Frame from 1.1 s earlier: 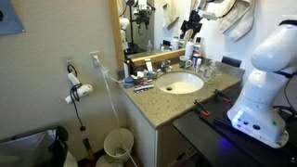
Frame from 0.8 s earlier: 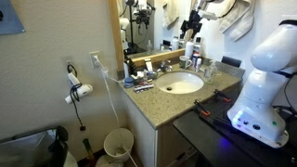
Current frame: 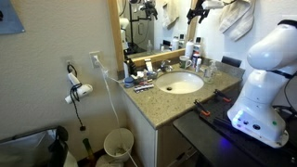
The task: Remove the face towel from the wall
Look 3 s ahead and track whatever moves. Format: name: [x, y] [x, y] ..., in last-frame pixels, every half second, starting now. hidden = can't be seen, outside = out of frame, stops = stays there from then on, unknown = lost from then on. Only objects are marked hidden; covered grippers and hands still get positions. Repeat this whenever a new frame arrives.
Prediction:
white face towel: [237, 15] [237, 15] [237, 15] [240, 14] [242, 23] [236, 49] [231, 75]

